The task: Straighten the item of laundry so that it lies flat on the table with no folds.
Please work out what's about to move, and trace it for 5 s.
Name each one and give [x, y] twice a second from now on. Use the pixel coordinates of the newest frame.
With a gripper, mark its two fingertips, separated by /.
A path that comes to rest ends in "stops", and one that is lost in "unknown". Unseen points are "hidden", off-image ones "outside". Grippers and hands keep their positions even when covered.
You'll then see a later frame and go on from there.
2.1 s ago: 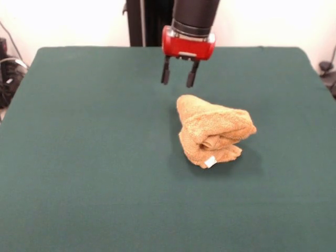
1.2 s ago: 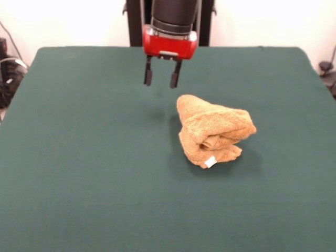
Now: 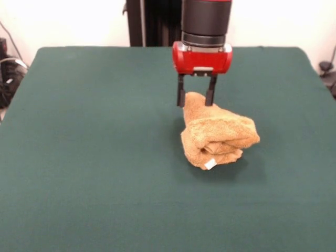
orange towel: [216, 132] [220, 135] [227, 138] [230, 137] [233, 135] [238, 131] [239, 120] [239, 109] [235, 99] [234, 90] [213, 81]
gripper: [207, 105]/[187, 105] [216, 111]/[196, 112] [224, 123]/[204, 123] [218, 127]/[216, 127] [220, 125]/[218, 125] [229, 112]/[227, 112] [232, 97]/[230, 97] [233, 83]/[230, 83] [229, 73]/[226, 73] [228, 64]/[225, 64] [207, 49]/[204, 49]

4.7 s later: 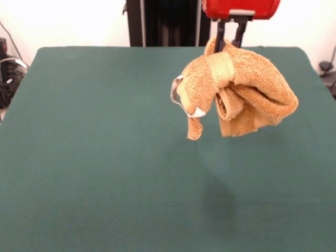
orange towel: [234, 87] [199, 77] [173, 74] [166, 82] [169, 92] [169, 99] [169, 96] [173, 91] [183, 84] [191, 81] [190, 102]
gripper: [226, 60]/[223, 60] [193, 45]/[190, 44] [170, 44]/[168, 44] [164, 57]/[161, 56] [166, 67]/[164, 66] [167, 74]/[164, 74] [167, 74]/[164, 74] [170, 66]/[167, 66] [182, 60]/[180, 60] [188, 59]/[186, 59] [193, 59]/[182, 59]

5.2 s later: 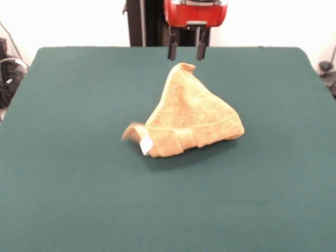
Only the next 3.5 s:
gripper: [197, 59]/[177, 59] [195, 58]/[175, 57] [195, 58]/[175, 58] [185, 72]/[163, 70] [164, 83]/[141, 81] [153, 81]/[131, 79] [132, 73]/[113, 71] [89, 59]/[71, 56]

